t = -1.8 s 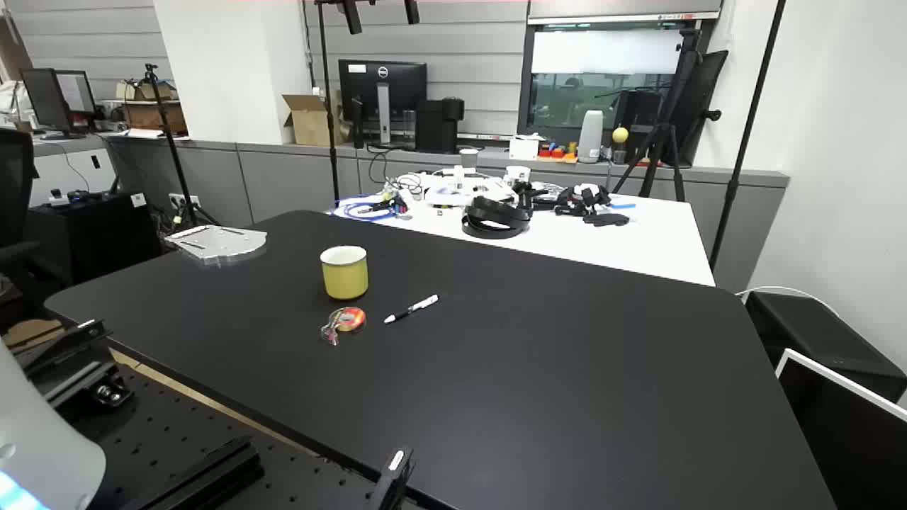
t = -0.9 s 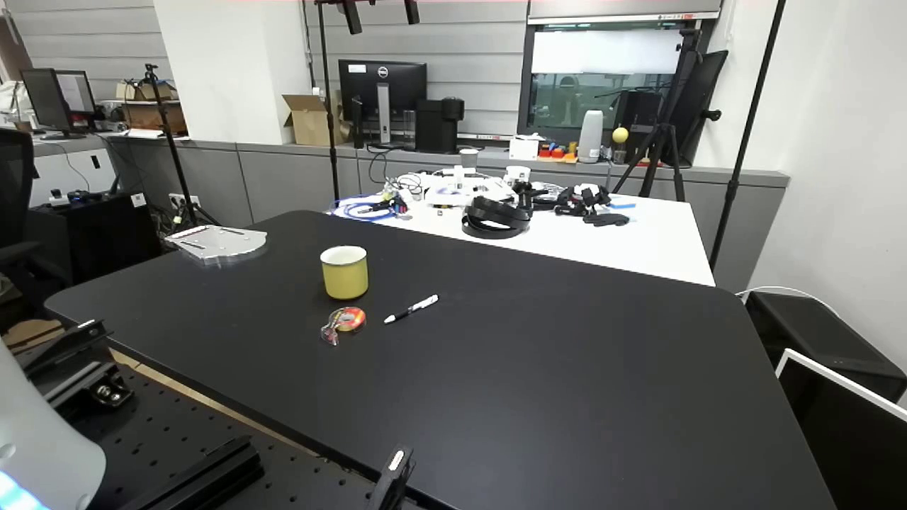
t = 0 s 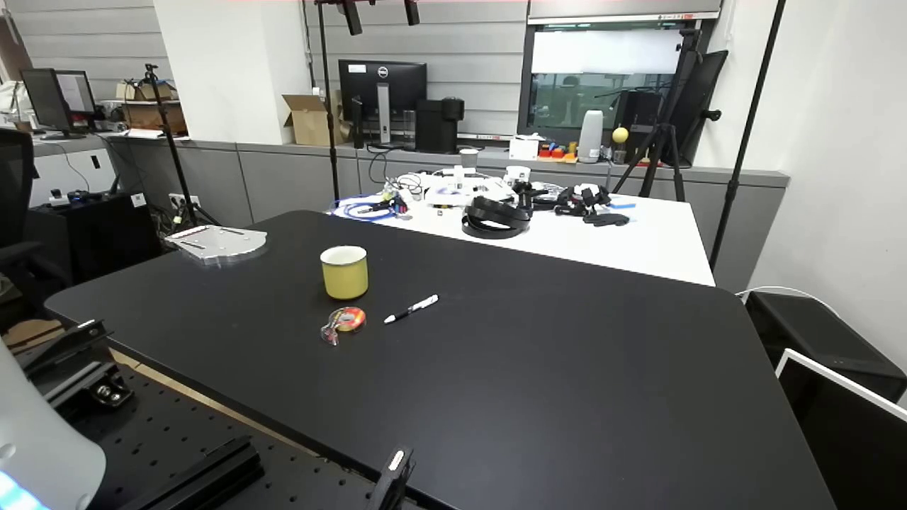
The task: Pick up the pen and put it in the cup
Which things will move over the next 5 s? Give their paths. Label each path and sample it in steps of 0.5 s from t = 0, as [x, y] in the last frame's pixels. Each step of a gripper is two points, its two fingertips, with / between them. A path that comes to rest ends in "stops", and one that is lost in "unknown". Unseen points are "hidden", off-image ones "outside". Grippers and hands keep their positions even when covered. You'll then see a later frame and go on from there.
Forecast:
gripper: [413, 23]/[360, 33] [430, 52]/[383, 57] [440, 122]/[401, 119] [435, 200]/[400, 190] [427, 271]/[393, 259] [420, 303]/[389, 290] [422, 308]/[391, 294] [422, 310]/[392, 297] [419, 315]/[396, 305] [418, 318]/[398, 310] [414, 315]/[409, 313]

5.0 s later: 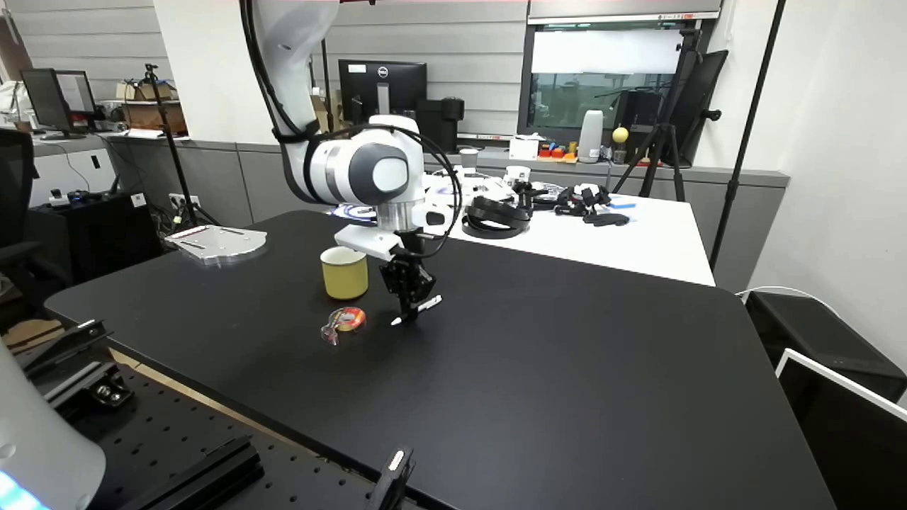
black and white pen: [417, 310] [429, 294] [429, 248] [401, 219] [363, 205] [337, 201] [322, 199] [322, 200] [323, 212] [328, 232] [336, 252]
gripper: [414, 315]/[409, 313] [425, 300]/[421, 298] [426, 251]/[422, 249] [400, 222]/[396, 221] [361, 205]/[356, 205] [329, 198]/[324, 197] [315, 198]/[311, 197] [317, 198]/[312, 197] [319, 209]/[315, 207] [323, 230]/[319, 229] [334, 251]/[328, 249]

